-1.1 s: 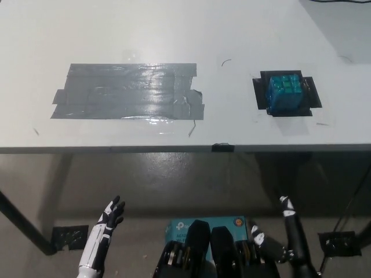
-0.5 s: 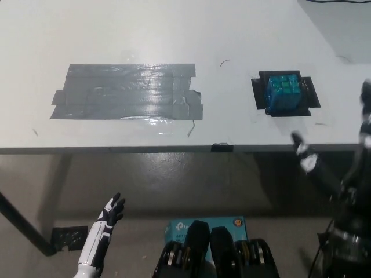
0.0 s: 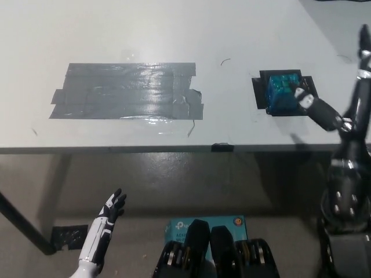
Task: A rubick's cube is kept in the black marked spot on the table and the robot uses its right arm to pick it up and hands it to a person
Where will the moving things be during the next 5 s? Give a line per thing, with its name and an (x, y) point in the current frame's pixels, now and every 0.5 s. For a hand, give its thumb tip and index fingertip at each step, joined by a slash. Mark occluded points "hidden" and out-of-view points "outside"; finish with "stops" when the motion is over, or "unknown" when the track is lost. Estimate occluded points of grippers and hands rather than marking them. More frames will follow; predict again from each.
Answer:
blue Rubik's cube: (285, 93) (285, 93) (285, 93) (285, 93) (290, 88) (295, 81) (294, 74) (290, 53) (282, 6) (234, 6) (222, 6)
left robot hand: (113, 196)/(120, 189) (114, 194)/(121, 187) (114, 193)/(121, 186) (114, 191)/(121, 184) (114, 189)/(121, 182) (114, 186)/(121, 179) (114, 180)/(120, 173) (114, 177)/(121, 170) stops
right robot hand: (291, 85)/(365, 25) (270, 77)/(315, 24) (264, 99)/(300, 53) (263, 107)/(302, 64) (276, 93)/(310, 65) (292, 74)/(314, 64) (300, 66)/(303, 64) (299, 44)/(305, 42) (292, 3)/(304, 0) (234, 2)/(258, 0) (220, 2)/(248, 0)
human hand: outside outside outside outside outside (203, 24)/(212, 38) (203, 38)/(217, 65) (203, 32)/(219, 64) (205, 24)/(221, 57) (208, 18)/(226, 46) (209, 12)/(224, 30)

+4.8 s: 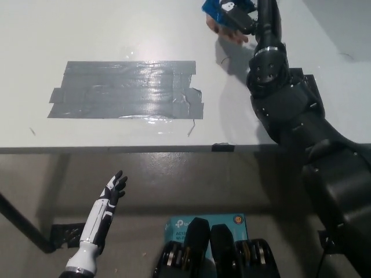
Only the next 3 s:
blue Rubik's cube: (225, 9) (218, 1) hidden hidden hidden hidden hidden
left robot hand: (114, 177)/(121, 170) (114, 177)/(121, 170) (114, 177)/(121, 170) (115, 176)/(122, 169) (116, 177)/(123, 170) (117, 174)/(124, 167) (119, 170)/(126, 163)
right robot hand: (222, 2)/(249, 0) (217, 2)/(246, 0) (204, 8)/(240, 0) (197, 5)/(242, 0) (201, 53)/(237, 0) (232, 133)/(272, 85) (254, 180)/(294, 118)
human hand: (208, 16)/(223, 36) (212, 5)/(225, 22) outside outside outside outside outside

